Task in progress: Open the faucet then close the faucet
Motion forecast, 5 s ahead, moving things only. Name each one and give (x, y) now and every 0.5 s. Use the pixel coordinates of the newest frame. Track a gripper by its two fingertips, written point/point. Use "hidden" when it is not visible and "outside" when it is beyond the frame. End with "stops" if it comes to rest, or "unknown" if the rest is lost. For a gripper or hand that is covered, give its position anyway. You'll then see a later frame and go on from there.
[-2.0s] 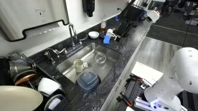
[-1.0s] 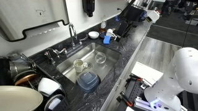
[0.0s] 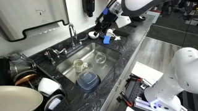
gripper: (102, 31)/(95, 35) (94, 29)/(86, 32) (94, 31)/(87, 34) (90, 32)/(85, 35) (84, 34)/(82, 34) (78, 34)/(77, 34) (75, 35)/(75, 35) (75, 35)/(75, 35) (82, 34)/(82, 34) (88, 34)/(87, 36) (95, 32)/(94, 37)

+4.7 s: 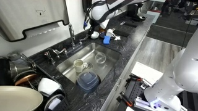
gripper: (92, 33)/(90, 37) (95, 31)/(94, 38) (95, 32)/(95, 38) (95, 29)/(97, 35) (90, 30)/(93, 36) (88, 30)/(91, 36) (86, 33)/(89, 38) (87, 36)/(89, 38) (88, 36)/(88, 37) stops

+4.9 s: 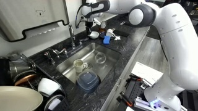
gripper: (88, 37)/(88, 37) (88, 37)/(88, 37) (88, 38)/(88, 38) (88, 38)/(88, 38) (86, 39)/(86, 40) (81, 36)/(82, 39) (83, 30)/(84, 35) (87, 31)/(88, 35) (87, 31)/(88, 36) (88, 34)/(87, 37) (87, 37)/(86, 38)

